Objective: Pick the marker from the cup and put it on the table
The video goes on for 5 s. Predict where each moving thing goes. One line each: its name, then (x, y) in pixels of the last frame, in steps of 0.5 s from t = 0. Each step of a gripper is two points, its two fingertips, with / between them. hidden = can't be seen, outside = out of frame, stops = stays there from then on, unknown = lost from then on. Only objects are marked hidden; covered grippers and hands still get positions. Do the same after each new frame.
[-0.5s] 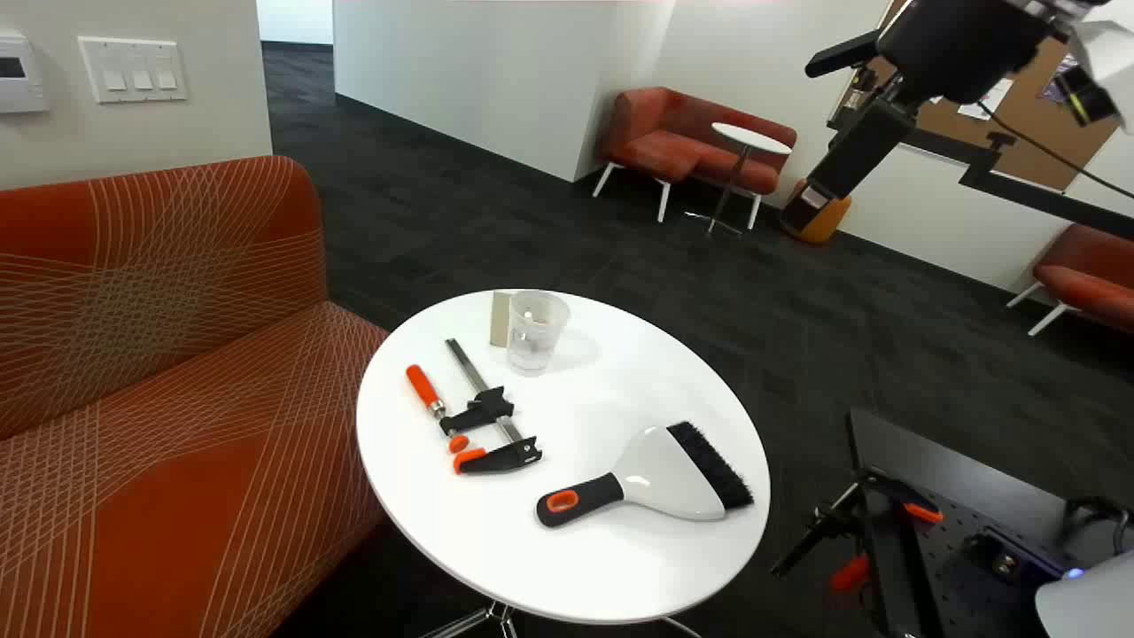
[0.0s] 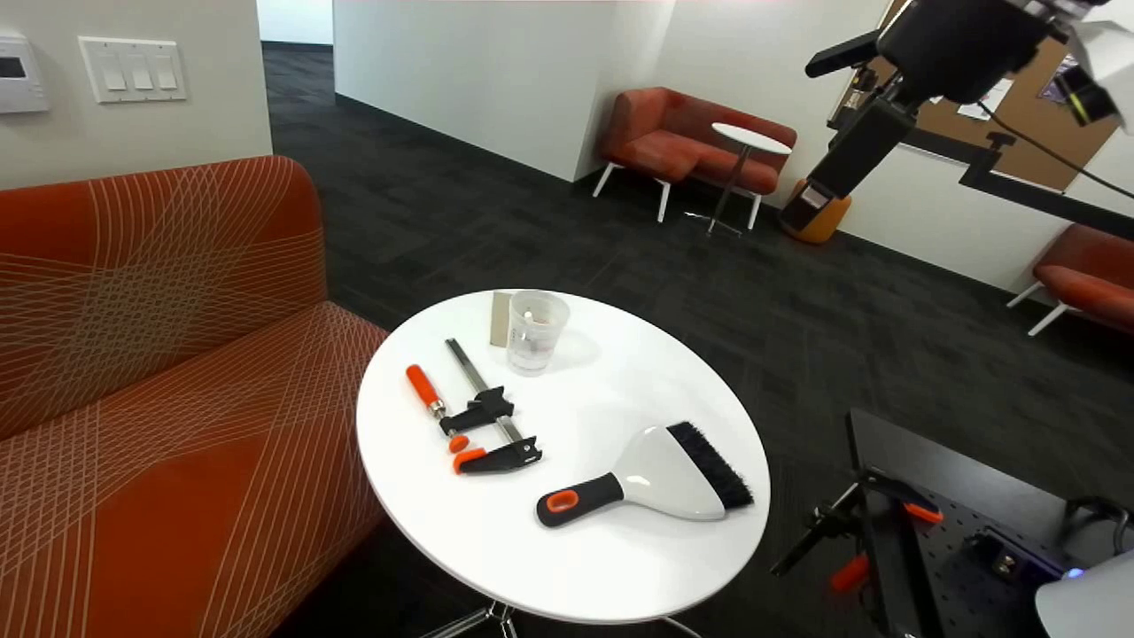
gripper: (811, 184)/(787, 220) (770, 168)/(739, 195) (674, 186)/(624, 195) (607, 231)/(545, 224) (596, 250)/(532, 239) (601, 241)/(539, 222) (610, 255)/(549, 237) (591, 281)/(532, 261) (572, 293)/(536, 281) (563, 304)/(529, 292) (550, 310)/(528, 302)

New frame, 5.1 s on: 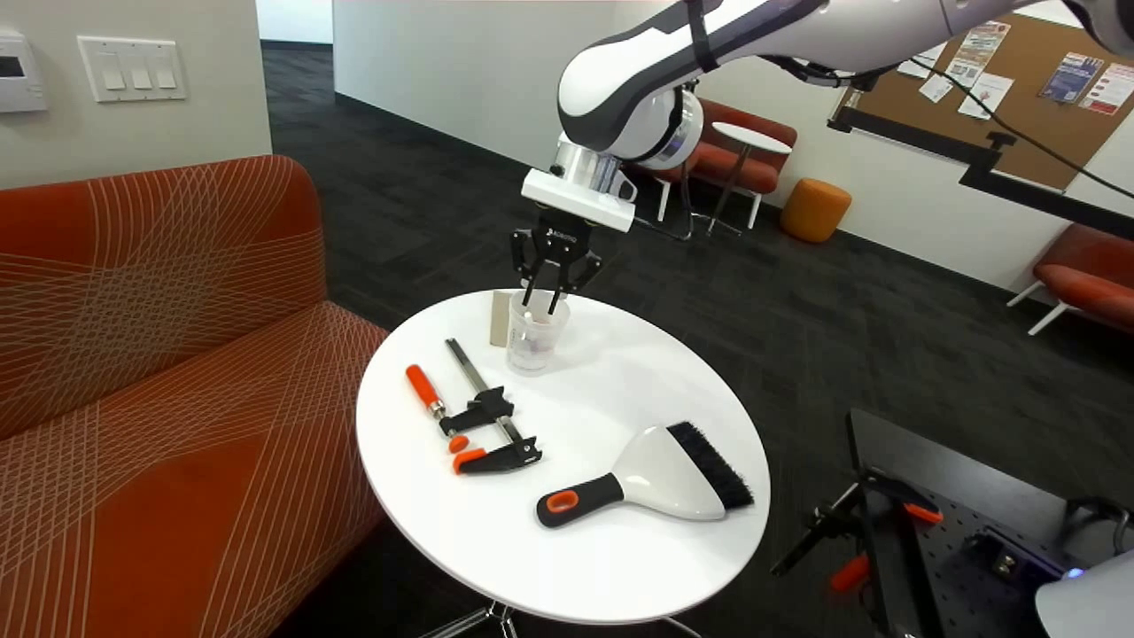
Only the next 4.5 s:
white marker with blue cap: (533, 333) (533, 333) (533, 333) (534, 304) (545, 266) (587, 231) (627, 258) (636, 311) (614, 374) (608, 380)
gripper: (550, 311)/(527, 303) (546, 321)/(524, 314) (540, 331)/(521, 325) (534, 321)/(527, 318) (546, 262)/(538, 259) (597, 216)/(589, 212) (635, 260)/(627, 257) (639, 312)/(631, 309) (631, 352)/(621, 349) (638, 342)/(598, 330)

